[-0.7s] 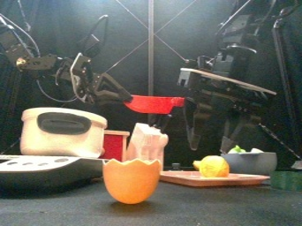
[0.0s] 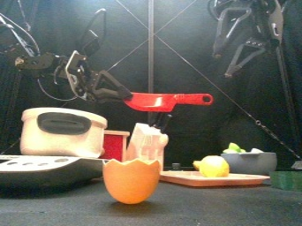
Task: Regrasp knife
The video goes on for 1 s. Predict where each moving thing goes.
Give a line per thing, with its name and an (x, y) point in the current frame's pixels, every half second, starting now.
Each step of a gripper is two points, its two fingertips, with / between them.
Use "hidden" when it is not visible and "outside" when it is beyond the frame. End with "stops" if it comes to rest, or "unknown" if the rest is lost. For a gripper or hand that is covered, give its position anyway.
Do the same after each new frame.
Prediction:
red plastic knife: (165, 101) (182, 92) (196, 96)
left gripper: (133, 96)/(130, 99) (144, 88)/(141, 92) (159, 92)/(156, 95)
right gripper: (216, 58)/(227, 77) (223, 79)/(227, 82) (234, 96)/(230, 102)

